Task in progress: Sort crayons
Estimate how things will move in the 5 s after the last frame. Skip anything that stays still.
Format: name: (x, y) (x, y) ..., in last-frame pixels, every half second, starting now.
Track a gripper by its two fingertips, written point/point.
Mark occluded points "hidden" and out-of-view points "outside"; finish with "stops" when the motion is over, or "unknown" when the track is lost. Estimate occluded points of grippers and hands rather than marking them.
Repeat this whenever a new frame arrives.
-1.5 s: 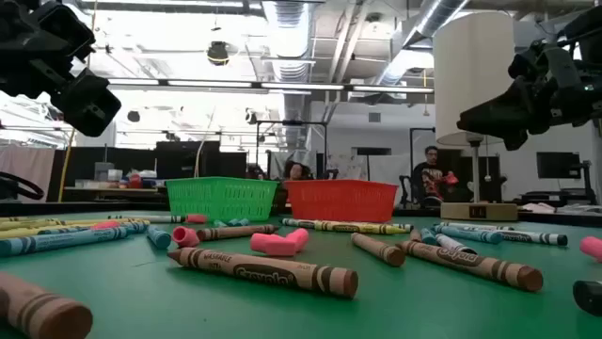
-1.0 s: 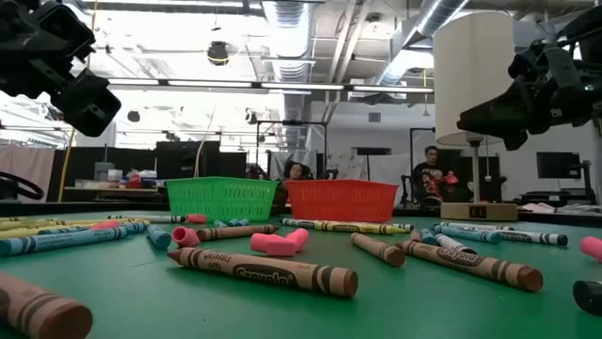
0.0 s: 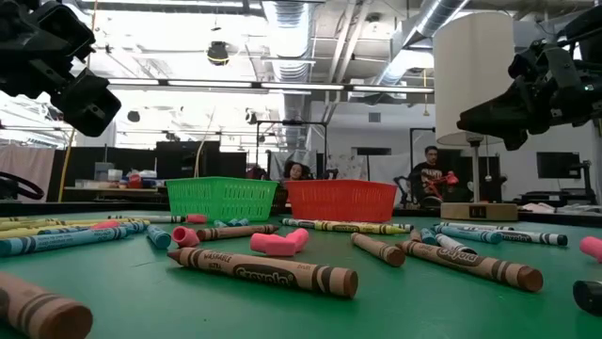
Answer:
green crayon: (477, 227) (477, 227) (477, 227) (477, 227) (477, 227) (477, 227) (477, 227) (477, 227) (477, 227) (480, 227) (457, 214)
robot's left gripper: (100, 80)/(65, 44) (108, 81)/(77, 47) (131, 95)/(115, 62) (155, 111)/(159, 84) (158, 55)/(152, 26) (155, 8)/outside (164, 4)/outside stops
robot's right gripper: (457, 132)/(455, 139) (457, 132)/(455, 139) (457, 132)/(455, 139) (456, 125)/(457, 139) (447, 89)/(448, 104) (469, 88)/(473, 100) (486, 149)/(491, 155) (479, 199)/(486, 202) (472, 231)/(482, 229) (477, 234)/(481, 234) (460, 220)/(460, 220)

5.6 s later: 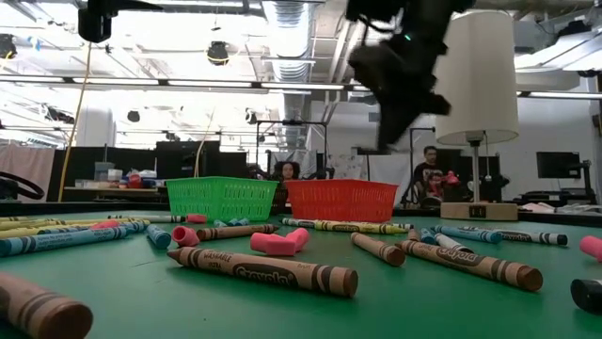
green crayon: (379, 149) (329, 114) (294, 131) (259, 148) hidden hidden hidden hidden hidden hidden hidden
robot's left gripper: (164, 8)/outside (164, 11)/outside (163, 15)/outside (162, 18)/outside (159, 25)/outside (159, 26)/(165, 1) (159, 26)/(165, 1) (157, 31)/(165, 7) (156, 34)/(164, 10) (153, 43)/(161, 18) (149, 50)/(159, 25)
robot's right gripper: (380, 147)/(380, 147) (325, 113)/(325, 113) (294, 118)/(294, 118) (257, 142)/(257, 142) (251, 182)/(251, 182) (252, 179)/(259, 181) (269, 115)/(275, 119) (365, 13)/(371, 19) (460, 66)/(469, 69) (505, 128)/(513, 133) (501, 179)/(516, 185)

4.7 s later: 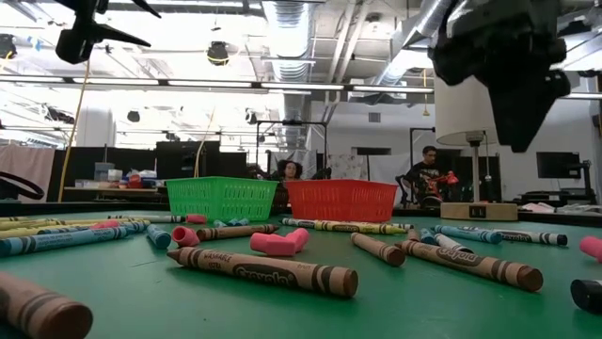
green crayon: (522, 236) (524, 236) (525, 236) (527, 236) (455, 195) (383, 154) (324, 129) (285, 130) (254, 152) (249, 173) hidden
robot's left gripper: (152, 44)/(161, 19) (147, 53)/(157, 29) (147, 54)/(157, 29) stops
robot's right gripper: (509, 146)/(520, 152) (500, 200)/(514, 203) (513, 241)/(523, 239) (527, 247)/(529, 247) (492, 215)/(493, 215) (392, 145)/(393, 145) (308, 119)/(308, 119) (285, 121)/(285, 121) (250, 147)/(250, 147) (249, 178)/(249, 178) (250, 174)/(258, 178)

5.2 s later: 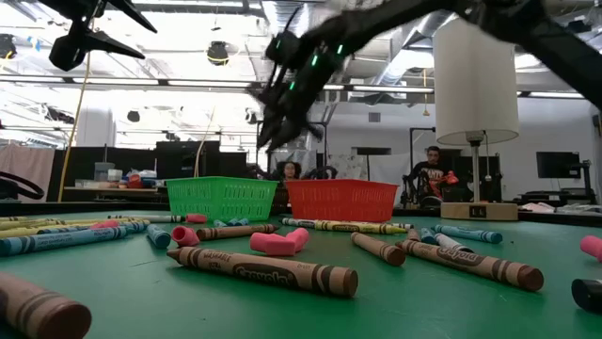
green crayon: (147, 218) (147, 218) (147, 218) (147, 218) (149, 219) (151, 219) (157, 199) (191, 124) hidden hidden hidden
robot's left gripper: (147, 56)/(157, 33) (136, 87)/(148, 67) (126, 132)/(130, 119) (133, 183)/(131, 183) (133, 218)/(127, 222) (121, 229)/(121, 229) (139, 199)/(139, 199) (189, 114)/(189, 113) outside outside outside
robot's right gripper: (259, 145)/(266, 149) (328, 38)/(331, 44) (381, 3)/(381, 11) (388, 2)/(387, 10) (389, 2)/(388, 11) outside/(388, 3) outside outside outside outside outside

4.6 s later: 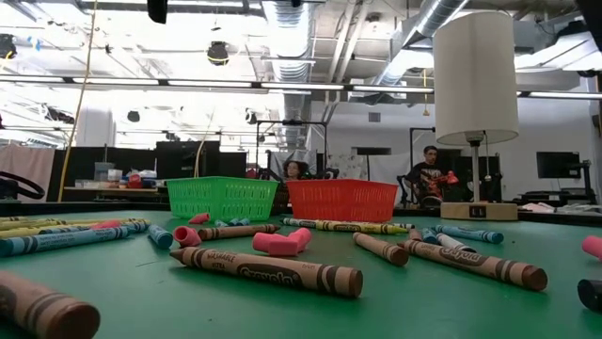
green crayon: hidden hidden hidden hidden hidden (247, 128) (248, 172) hidden hidden hidden hidden
robot's left gripper: outside outside outside outside (212, 25)/(220, 9) (210, 33)/(219, 18) (210, 34)/(219, 19) (210, 34)/(219, 19) (203, 53)/(211, 39) (223, 101)/(226, 87) (223, 80)/(225, 60)
robot's right gripper: outside outside outside outside (240, 35)/(240, 35) (240, 134)/(240, 134) (249, 172)/(251, 173) (250, 174)/(257, 177) (298, 72)/(303, 78) (397, 7)/(401, 14) (394, 58)/(398, 64)

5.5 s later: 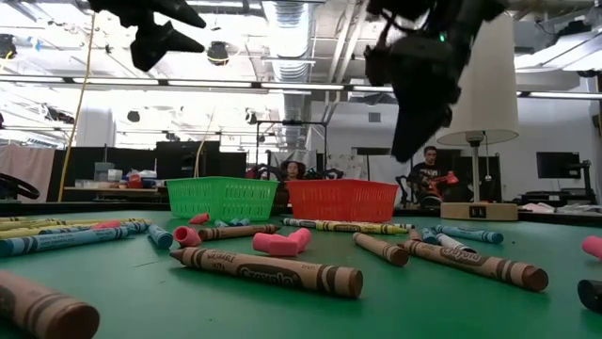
green crayon: (387, 226) (387, 226) (387, 226) (388, 225) (370, 190) (326, 153) (283, 155) (256, 166) (251, 177) hidden hidden
robot's left gripper: (202, 46)/(204, 25) (197, 48)/(200, 27) (197, 49)/(200, 28) (195, 53)/(198, 33) (196, 52)/(199, 32) (196, 53)/(199, 33) (195, 56)/(200, 38) stops
robot's right gripper: (397, 158)/(400, 162) (388, 202)/(390, 205) (387, 234)/(388, 236) (397, 241)/(397, 241) (378, 194)/(378, 194) (307, 123)/(307, 123) (271, 146)/(271, 146) (250, 166)/(250, 166) (256, 180)/(260, 181) (267, 130)/(272, 132) (376, 11)/(378, 19)

